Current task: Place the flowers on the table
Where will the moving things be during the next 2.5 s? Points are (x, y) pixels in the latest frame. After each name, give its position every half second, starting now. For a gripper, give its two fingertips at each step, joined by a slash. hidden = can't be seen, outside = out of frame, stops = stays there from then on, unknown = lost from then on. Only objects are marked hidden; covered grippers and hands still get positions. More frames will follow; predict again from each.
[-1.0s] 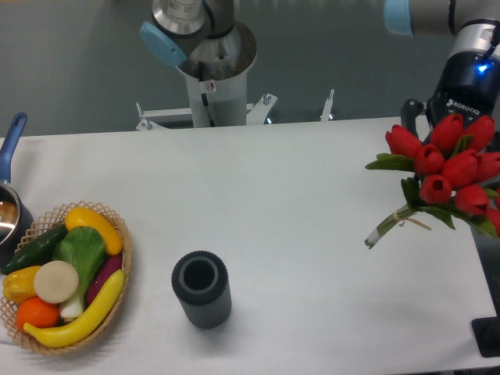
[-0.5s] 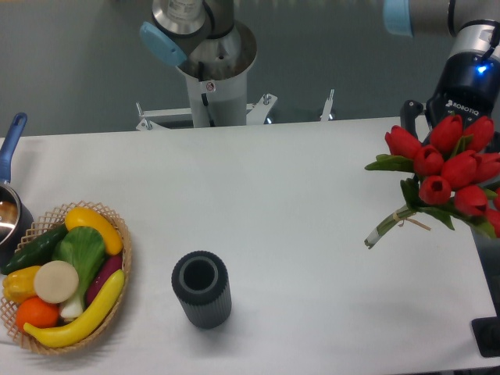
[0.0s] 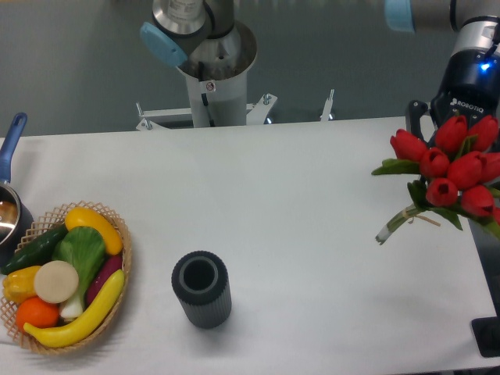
red tulip bouquet: (452, 176) (431, 218) (376, 270) (357, 278) (338, 285) (319, 293)
gripper: (453, 187)/(422, 177) (439, 212)/(411, 206) (389, 255)/(366, 247) (369, 265)/(351, 256) (356, 278)/(332, 264) (408, 268)/(360, 247)

